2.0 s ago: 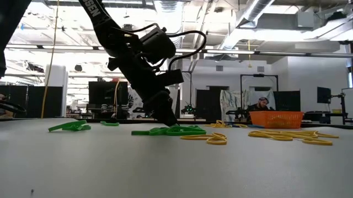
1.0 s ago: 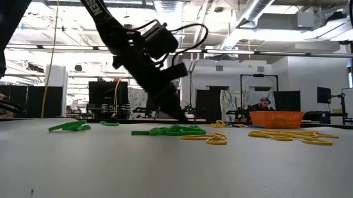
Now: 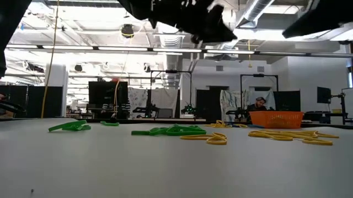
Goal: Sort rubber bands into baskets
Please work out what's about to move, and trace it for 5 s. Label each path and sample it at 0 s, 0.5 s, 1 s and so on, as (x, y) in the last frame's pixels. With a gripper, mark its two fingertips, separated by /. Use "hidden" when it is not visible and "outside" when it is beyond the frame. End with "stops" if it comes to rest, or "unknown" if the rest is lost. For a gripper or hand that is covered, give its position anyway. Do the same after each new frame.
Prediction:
robot's left gripper: (233, 37)/(238, 35) outside (224, 2)/(230, 1) (211, 41)/(215, 42) (185, 69)/(187, 71) (201, 68)/(205, 70) (202, 46)/(207, 46) (185, 51)/(190, 53) (158, 84)/(161, 86) (148, 95)/(151, 96) (145, 109)/(148, 110)
robot's right gripper: (281, 37)/(281, 35) (253, 35)/(265, 28) (248, 24)/(260, 16) (234, 18)/(242, 17) (245, 53)/(250, 51) (215, 57)/(222, 54) (206, 30)/(216, 28) (214, 12)/(224, 6) (225, 3)/outside (243, 33)/(248, 27) (239, 71)/(242, 69)

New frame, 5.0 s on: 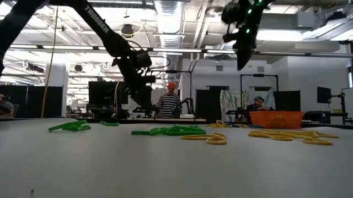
blue rubber band: (235, 123) (235, 123) (235, 123) (235, 123) (234, 123) (233, 98) (259, 59) hidden hidden hidden hidden
robot's left gripper: (145, 109)/(148, 110) (142, 121)/(144, 122) (150, 122)/(152, 123) (162, 118)/(164, 120) (162, 118)/(164, 120) (163, 118)/(165, 119) (169, 116)/(171, 117) (183, 106)/(185, 106) (190, 101)/(193, 101) (193, 100)/(196, 101) (194, 100)/(197, 100)
robot's right gripper: (239, 71)/(242, 69) (228, 98)/(232, 97) (220, 115)/(227, 114) (221, 125)/(229, 125) (225, 125)/(226, 125) (227, 96)/(227, 96) (247, 52)/(247, 52) (307, 30)/(307, 30) outside outside outside

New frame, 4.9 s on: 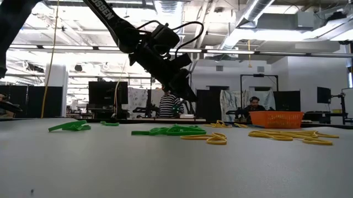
robot's right gripper: outside outside outside (345, 23)/(332, 28) (248, 44)/(254, 37) (234, 71)/(240, 63) (225, 87)/(230, 85) (228, 118)/(232, 115) (229, 127)/(232, 125) (229, 106)/(229, 106) (229, 122)/(231, 121)

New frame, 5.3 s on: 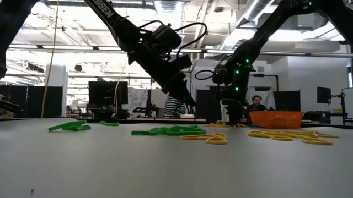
blue rubber band: (234, 125) (231, 111) (229, 83) (253, 51) (297, 34) hidden hidden hidden hidden hidden hidden
robot's left gripper: (193, 104)/(195, 105) (193, 104)/(195, 105) (193, 104)/(195, 105) (193, 104)/(195, 105) (193, 104)/(195, 105) (194, 103)/(196, 104) (195, 101)/(198, 102) (202, 97)/(204, 98) stops
robot's right gripper: (232, 127)/(234, 126) (232, 121)/(232, 121) (227, 80)/(227, 80) (248, 48)/(248, 48) (307, 21)/(307, 21) outside outside outside outside outside (320, 42)/(323, 41)

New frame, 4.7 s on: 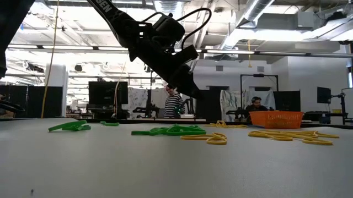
blue rubber band: (254, 126) (254, 126) (254, 126) (254, 126) (254, 126) (254, 126) (252, 122) (250, 118) (253, 83) (283, 41) hidden
robot's left gripper: (203, 98)/(205, 99) (203, 98)/(205, 99) (202, 99)/(204, 100) (192, 109)/(193, 111) (185, 115)/(185, 117) (185, 115)/(186, 117) (185, 115)/(185, 117) (187, 114)/(188, 115) (188, 113)/(188, 115) (188, 113)/(189, 114) (194, 111)/(194, 112)
robot's right gripper: outside (280, 54)/(286, 50) (246, 82)/(251, 73) (242, 97)/(243, 89) (246, 108)/(246, 106) (243, 112)/(243, 112) (255, 129)/(255, 128) (249, 112)/(249, 112) (251, 82)/(251, 82) (281, 41)/(281, 41) outside

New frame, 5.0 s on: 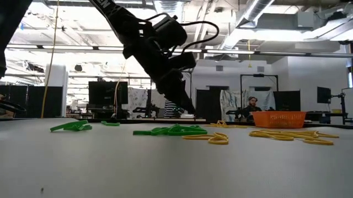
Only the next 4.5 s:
robot's left gripper: (194, 111)/(194, 112) (203, 106)/(202, 107) (207, 104)/(202, 105) (192, 112)/(183, 114) (200, 91)/(188, 90) (173, 83)/(161, 95) (171, 52)/(163, 62) (169, 68)/(162, 78) (182, 88)/(172, 93) (192, 95)/(184, 96)
robot's right gripper: outside outside outside outside outside outside outside outside/(264, 10) (231, 15)/(235, 20) (232, 21)/(236, 24)

